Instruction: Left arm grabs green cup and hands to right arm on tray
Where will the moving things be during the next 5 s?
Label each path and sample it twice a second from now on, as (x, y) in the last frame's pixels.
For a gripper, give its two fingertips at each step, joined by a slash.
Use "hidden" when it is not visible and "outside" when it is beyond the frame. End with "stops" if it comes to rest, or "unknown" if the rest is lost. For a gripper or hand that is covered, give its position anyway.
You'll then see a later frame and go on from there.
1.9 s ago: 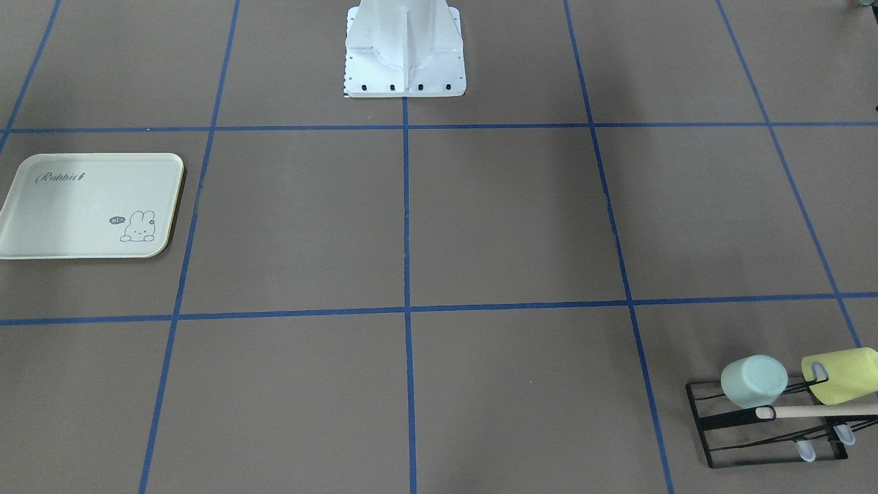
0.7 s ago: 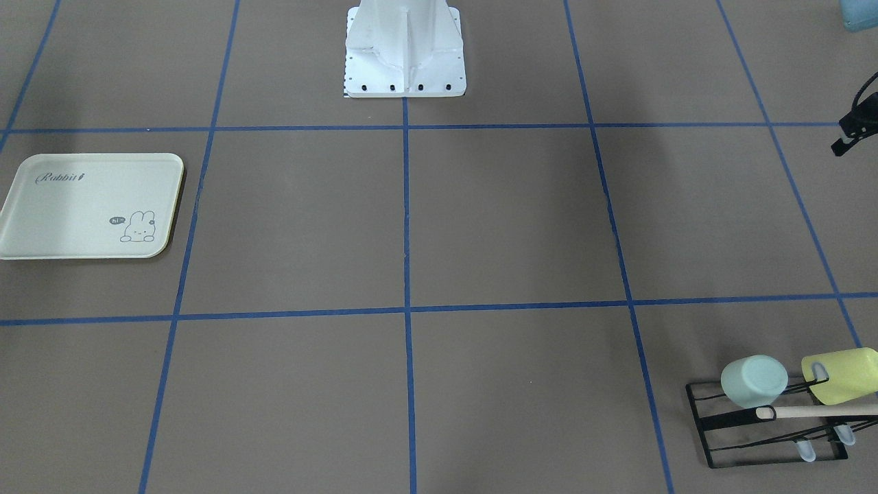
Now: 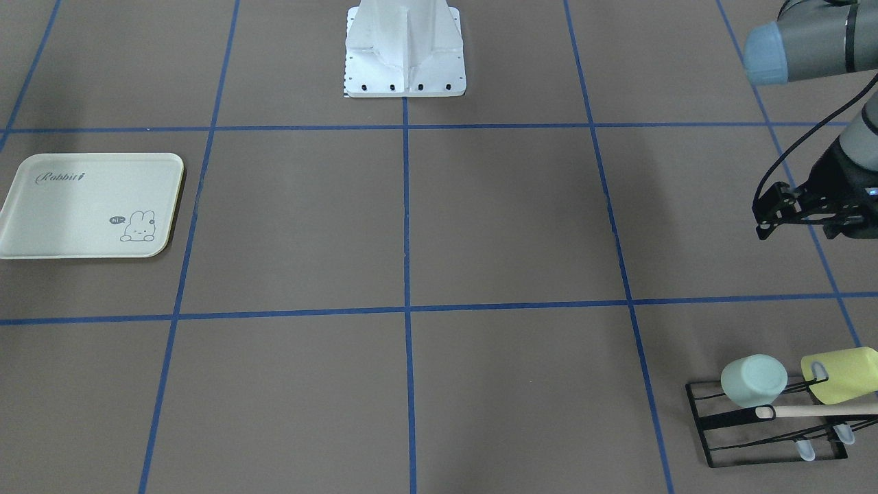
pale green cup: (755, 380) (755, 380) (755, 380) (755, 380) (755, 380) (761, 379) (778, 376) (706, 306) (634, 238) (560, 178) (486, 118)
robot's left gripper: (828, 231)/(765, 231) (786, 306)/(721, 305) (779, 343)/(714, 341) (788, 360)/(724, 358) (789, 374)/(725, 372) (788, 384)/(737, 383) (817, 369)/(763, 370) (805, 310)/(748, 313) (662, 220)/(618, 225) (508, 145)/(475, 146) (440, 102)/(419, 93)
robot's right gripper: outside outside outside outside outside outside outside outside (14, 190)/outside (142, 193)/(97, 213) (248, 147)/(212, 174)

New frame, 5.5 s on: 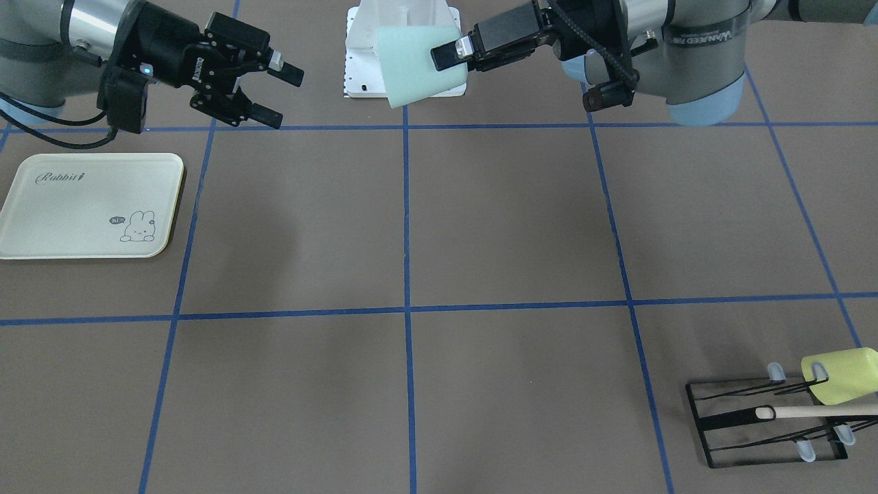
pale green cup: (418, 63) (408, 44) (398, 24) (389, 13) (380, 9) (372, 5) (348, 33) (312, 88) (276, 144) (188, 190) (88, 235)
robot's left gripper: (438, 70)/(433, 60) (429, 45)/(428, 37) (417, 25)/(415, 19) (402, 5)/(398, 2) (389, 1)/outside (384, 1)/outside (396, 1)/outside (462, 28)/(468, 19) (550, 105)/(545, 87) (619, 172)/(599, 162) (661, 198)/(634, 195)
robot's right gripper: (303, 83)/(284, 124) (338, 21)/(338, 70) (342, 13)/(347, 63) (348, 11)/(353, 59) outside/(359, 43) (361, 5)/(363, 24) (357, 13)/(357, 15) (333, 39)/(333, 41) (278, 150)/(278, 152) (137, 216)/(136, 217) (31, 247)/(29, 247)

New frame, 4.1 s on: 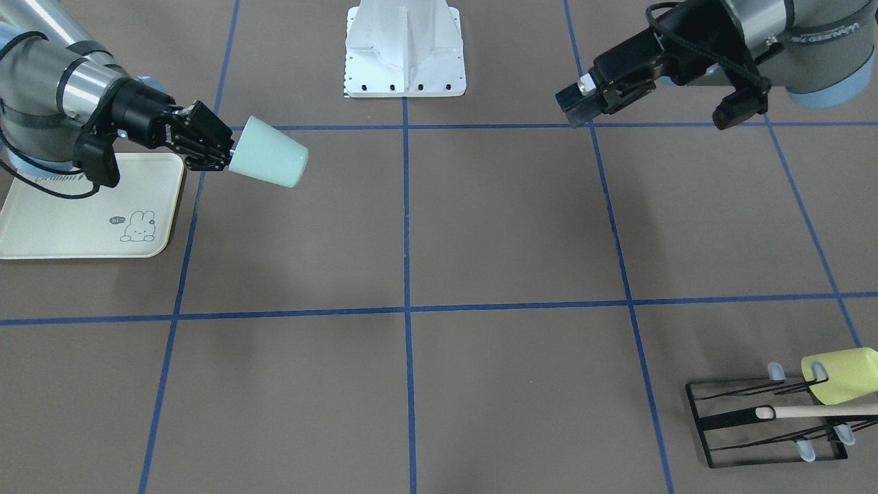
pale green cup: (269, 154) (169, 198) (70, 243) (30, 239) (40, 193) (55, 188) (71, 186) (80, 185) stops
robot's left gripper: (566, 119)/(557, 102) (627, 180)/(605, 171) (668, 200)/(640, 197) (697, 207)/(669, 206) (722, 210)/(693, 209) (723, 209)/(694, 207) (723, 207)/(693, 205) (722, 204)/(692, 203) (727, 203)/(697, 201) (806, 202)/(768, 196) outside/(843, 173)
robot's right gripper: (262, 167)/(261, 169) (108, 219)/(107, 220) (19, 256)/(18, 256) outside (19, 197)/(17, 197) (48, 193)/(46, 193) (59, 193)/(57, 194) (65, 193)/(60, 194) (68, 175)/(26, 185) (4, 152)/outside outside

